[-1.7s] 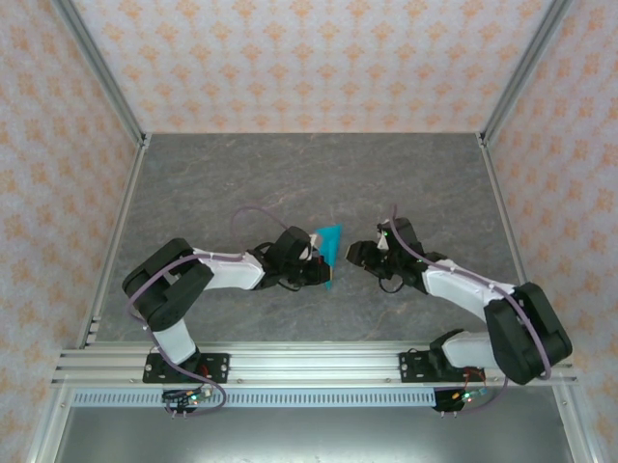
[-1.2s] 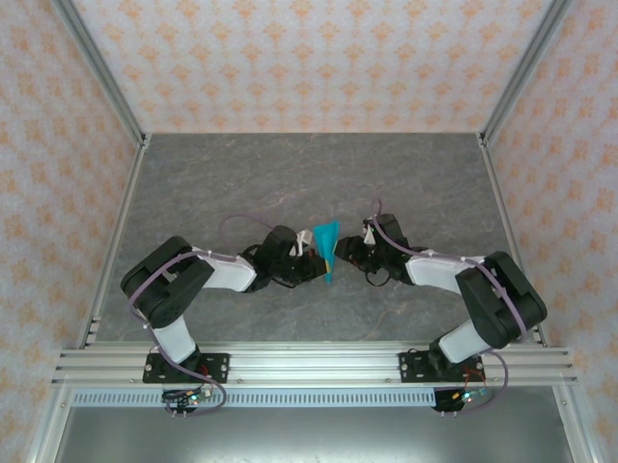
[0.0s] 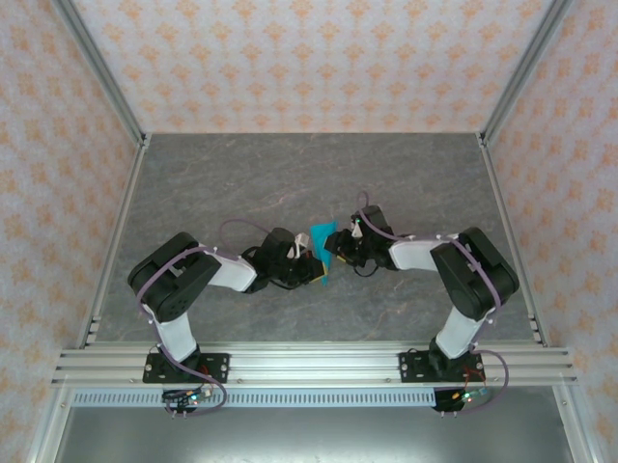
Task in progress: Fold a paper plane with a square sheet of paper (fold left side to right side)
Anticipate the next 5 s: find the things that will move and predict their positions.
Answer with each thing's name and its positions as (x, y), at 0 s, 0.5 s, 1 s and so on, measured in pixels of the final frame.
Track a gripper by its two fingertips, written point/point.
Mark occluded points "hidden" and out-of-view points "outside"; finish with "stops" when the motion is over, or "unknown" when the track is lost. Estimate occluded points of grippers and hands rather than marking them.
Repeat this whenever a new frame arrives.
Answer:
robot's left gripper: (326, 273)/(326, 273) (324, 274)/(327, 272) (303, 257)/(309, 253) (314, 251)/(319, 248) (316, 249)/(322, 246) (316, 251)/(321, 248) (317, 250)/(322, 247) (317, 249)/(322, 246) (315, 242)/(319, 239) stops

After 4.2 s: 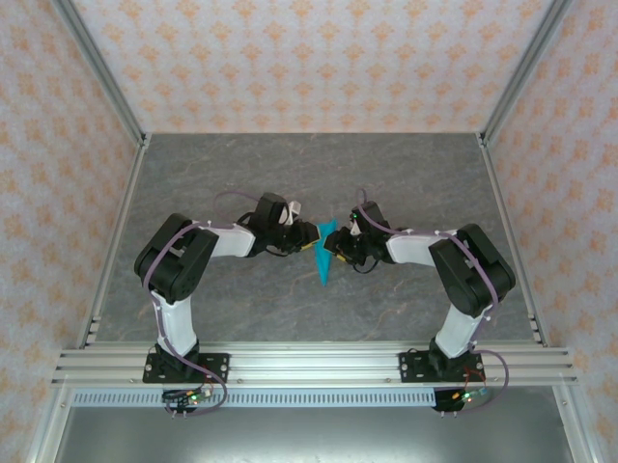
robot's right gripper: (325, 248)/(334, 254) (325, 248)/(334, 254) (325, 249)/(334, 254) (327, 242)/(338, 249) (321, 212)/(336, 223) (319, 218)/(334, 229) (317, 219)/(332, 230) (316, 220)/(332, 231) (316, 220)/(332, 231) (316, 220)/(332, 231) (326, 209)/(332, 213)

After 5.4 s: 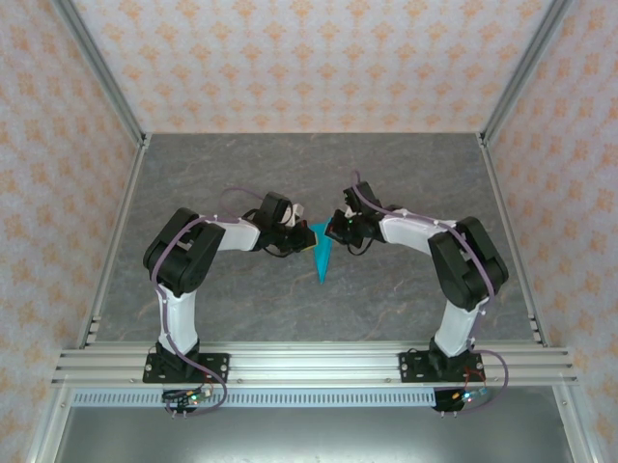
robot's left gripper: (316, 244)/(316, 244) (316, 244)/(316, 244) (316, 244)/(316, 244) (309, 244)/(313, 242) (315, 251)/(318, 250) (329, 263)/(330, 263) (326, 271)/(327, 270) (327, 272)/(328, 272) (328, 269)/(330, 268) (327, 274)/(329, 273) (327, 275)/(328, 275)

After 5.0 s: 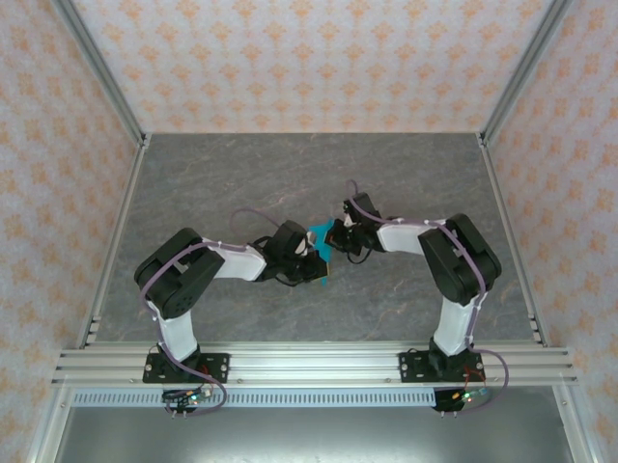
robot's left gripper: (327, 275)/(328, 275) (328, 275)/(328, 275) (328, 275)/(328, 275) (328, 275)/(328, 275) (328, 275)/(328, 275) (327, 275)/(328, 275) (327, 272)/(327, 272) (327, 272)/(327, 272) (327, 272)/(327, 272) (326, 274)/(326, 274) (327, 256)/(328, 255)
robot's right gripper: (327, 242)/(327, 242) (330, 247)/(330, 247) (324, 252)/(324, 252) (322, 248)/(322, 248) (322, 246)/(323, 246) (327, 235)/(327, 235) (327, 225)/(328, 225) (342, 208)/(342, 208) (327, 224)/(327, 224) (323, 239)/(323, 239) (323, 239)/(323, 239)

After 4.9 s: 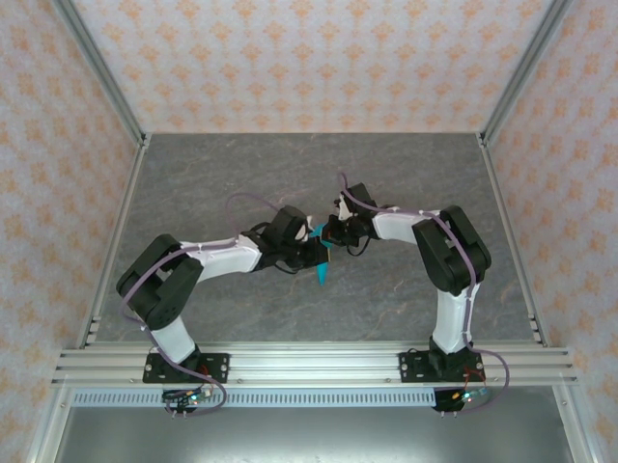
robot's left gripper: (327, 260)/(329, 259) (329, 257)/(330, 257) (329, 264)/(330, 264) (329, 269)/(329, 269) (327, 275)/(328, 275) (327, 279)/(327, 279) (327, 282)/(328, 282) (327, 284)/(328, 284) (328, 291)/(328, 291) (311, 261)/(313, 261) (259, 230)/(273, 229)
robot's right gripper: (323, 239)/(323, 239) (323, 239)/(323, 240) (323, 239)/(323, 239) (323, 239)/(323, 240) (323, 239)/(324, 239) (323, 239)/(324, 240) (323, 240)/(324, 240) (323, 240)/(324, 240) (323, 240)/(323, 240) (322, 233)/(326, 234) (323, 220)/(341, 222)

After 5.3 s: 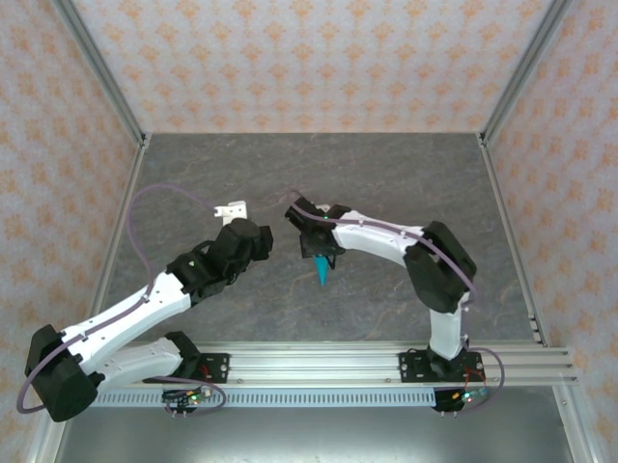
blue folded paper: (322, 245) (321, 242) (326, 248) (330, 255) (328, 255) (329, 255) (330, 254) (338, 249) (347, 245) stops
robot's left gripper: (248, 232)/(265, 230) (244, 231)/(261, 228) (241, 232)/(260, 229) (241, 232)/(260, 230) (231, 236)/(252, 233) (202, 243)/(224, 237) (200, 244)/(222, 237) (201, 244)/(223, 237) (204, 245)/(226, 238) stops
robot's right gripper: (312, 248)/(332, 245) (326, 244)/(326, 244) (342, 260)/(343, 260) (347, 244)/(359, 245) (314, 265)/(330, 261) (319, 268)/(334, 260) (328, 266)/(338, 260) (340, 253)/(340, 253) (348, 250)/(348, 250) (345, 255)/(350, 255) (346, 251)/(346, 251)

